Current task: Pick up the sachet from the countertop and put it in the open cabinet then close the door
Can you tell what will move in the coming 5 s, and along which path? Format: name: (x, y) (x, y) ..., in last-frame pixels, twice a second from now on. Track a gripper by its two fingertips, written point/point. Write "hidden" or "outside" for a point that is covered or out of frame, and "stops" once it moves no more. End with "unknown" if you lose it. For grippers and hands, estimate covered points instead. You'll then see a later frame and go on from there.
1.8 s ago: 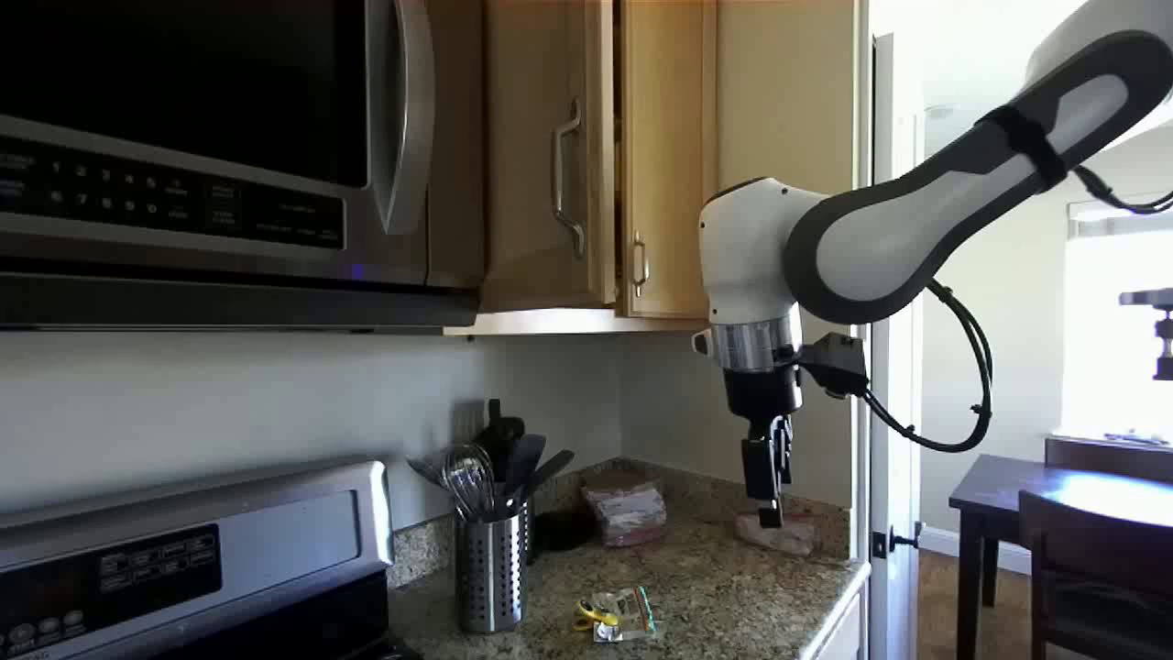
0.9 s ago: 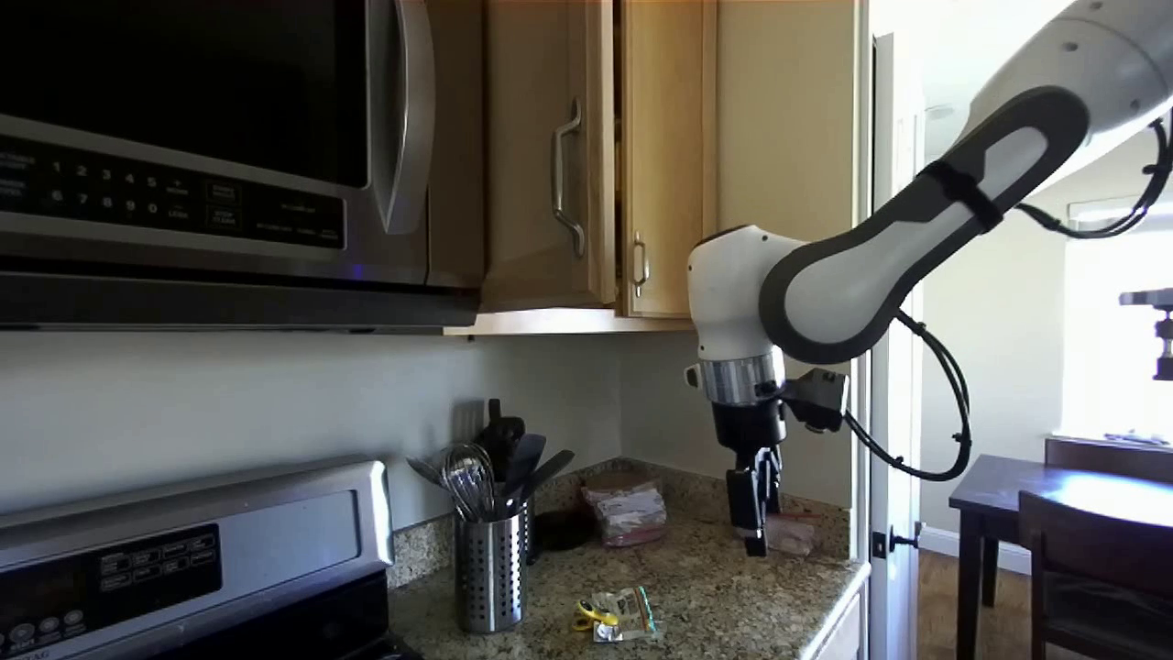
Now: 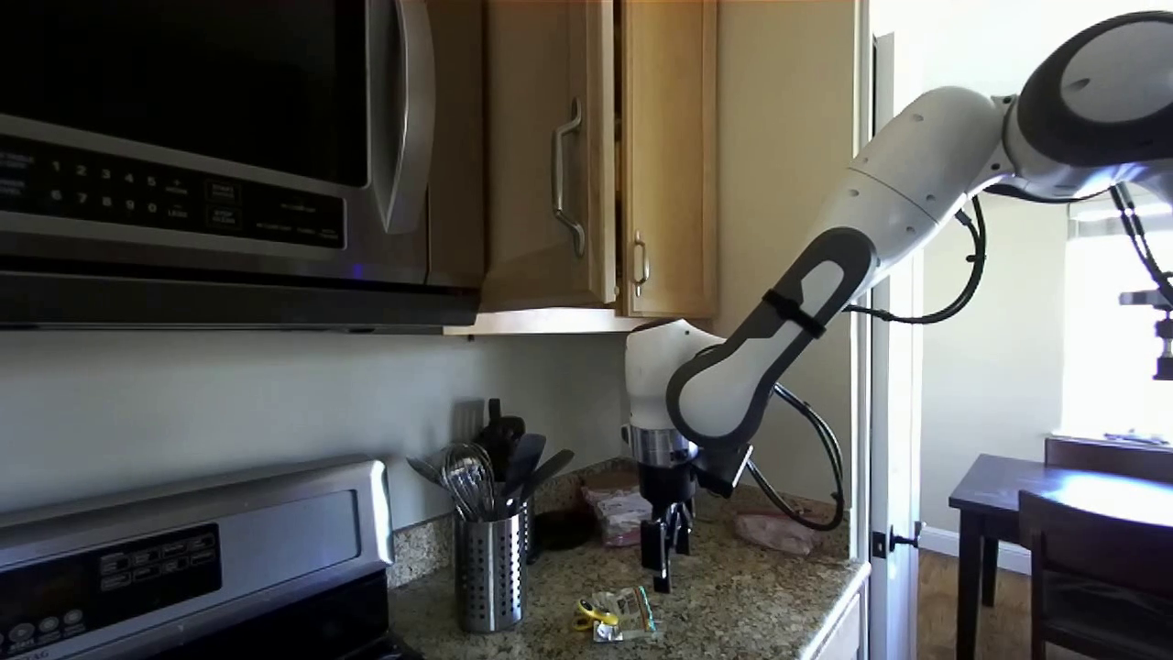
clear sachet with yellow contents: (618, 614) (618, 614) (618, 614) (618, 614) (616, 613) (612, 612) (607, 610) (608, 598) (614, 576) (617, 537) (614, 464)
gripper: (682, 553)/(664, 588) (680, 553)/(661, 588) (674, 557)/(653, 592) (652, 557)/(632, 590) (638, 577)/(621, 612) (629, 588)/(616, 620) (620, 597)/(614, 612) (620, 602)/(619, 605) (628, 581)/(627, 584) (635, 526)/(634, 529) (627, 453)/(626, 455)

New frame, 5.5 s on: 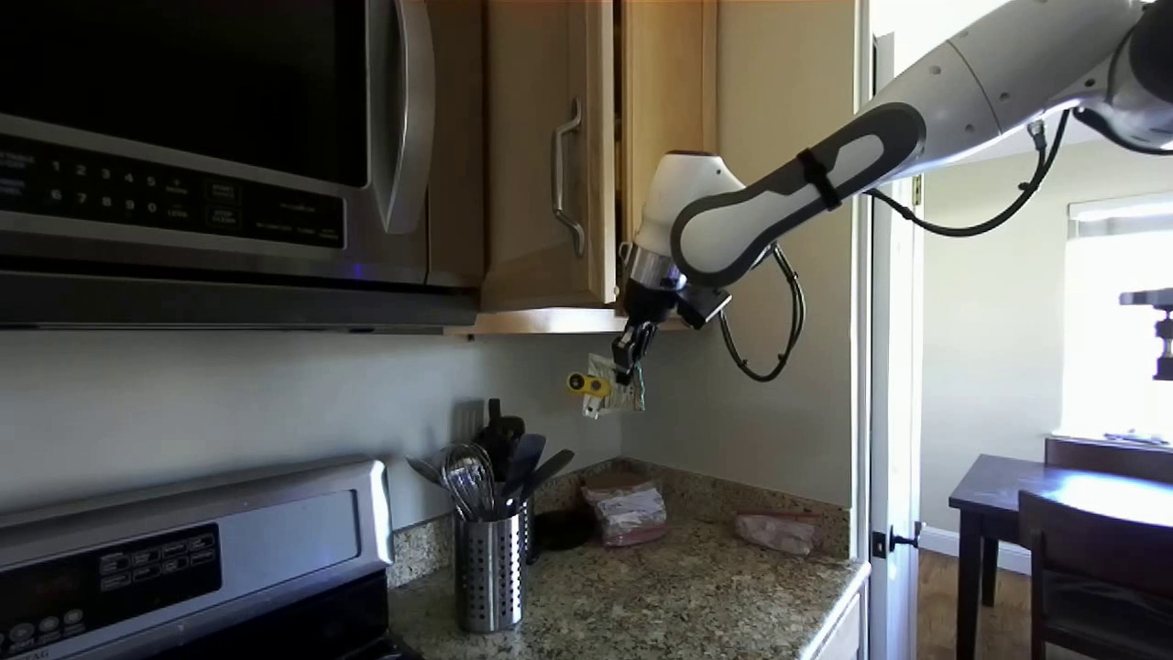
clear sachet with yellow contents: (610, 387) (605, 321) (605, 275) hidden hidden hidden hidden hidden hidden hidden hidden
gripper: (625, 380)/(623, 382) (622, 317)/(620, 318) (622, 269)/(620, 270) (599, 280)/(597, 281) (565, 268)/(563, 269) (536, 255)/(534, 256) (535, 252)/(525, 258) (548, 247)/(524, 260) (564, 273)/(532, 289) (589, 300)/(554, 315) (625, 338)/(589, 351)

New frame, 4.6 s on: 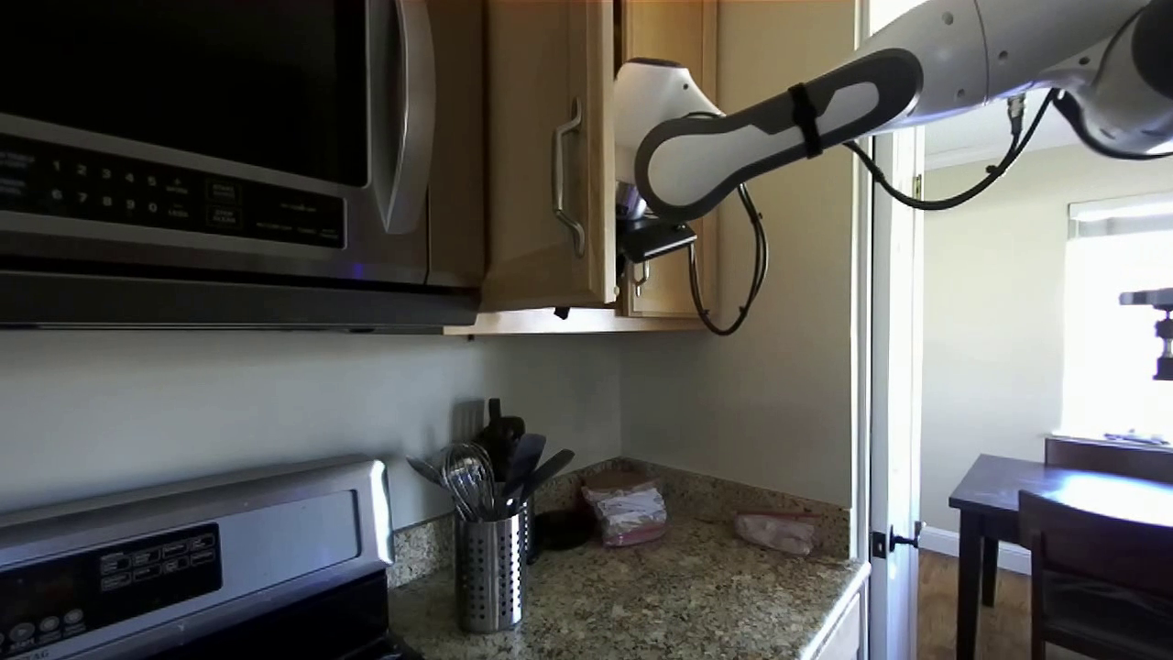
gripper: (598, 301)/(562, 315) (630, 357)/(593, 369) (654, 434)/(619, 453) (652, 431)/(618, 449) (667, 385)/(643, 391) (684, 326)/(673, 321) (681, 270)/(689, 255) (669, 231)/(687, 205) (627, 216)/(634, 185) (589, 223)/(588, 193) (587, 224)/(584, 200)

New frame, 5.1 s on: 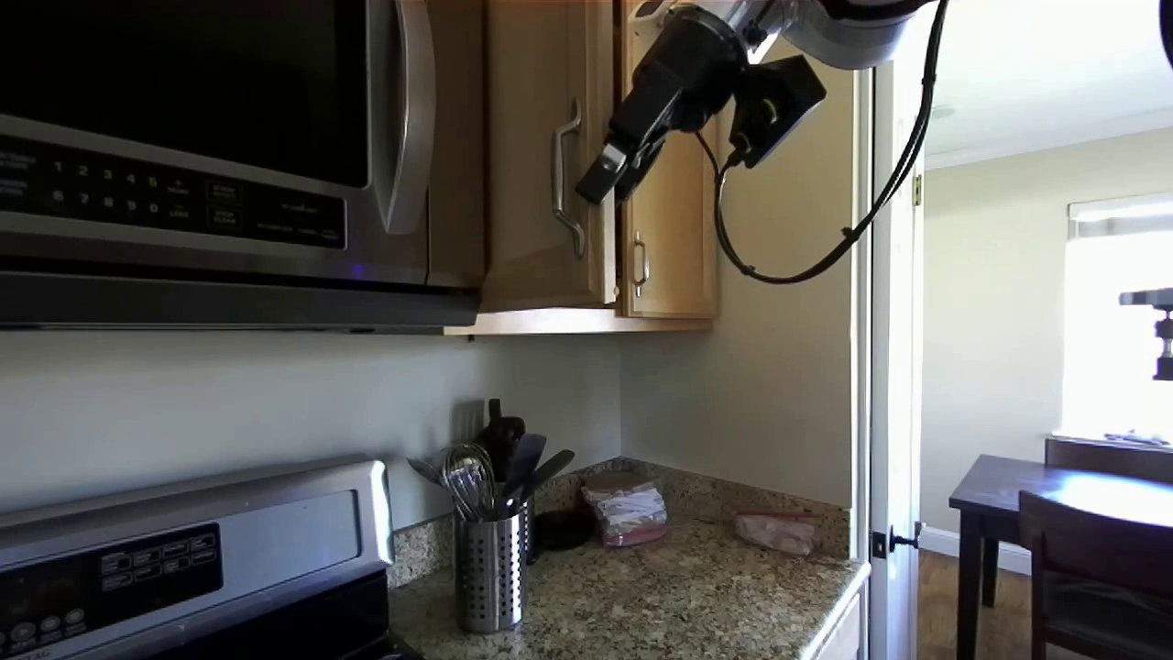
wooden cabinet door with metal handle: (548, 152) (554, 152) (573, 153) (595, 155) (598, 156) (585, 156) (577, 156) (573, 156) (569, 156) stops
gripper: (587, 224)/(584, 200) (601, 223)/(592, 202) (645, 233)/(635, 212) (712, 249)/(700, 237) (730, 276)/(705, 283) (724, 307)/(694, 326) (709, 327)/(688, 339) (675, 311)/(669, 313) (647, 298)/(644, 298) (617, 324)/(614, 325) (607, 330)/(604, 330)

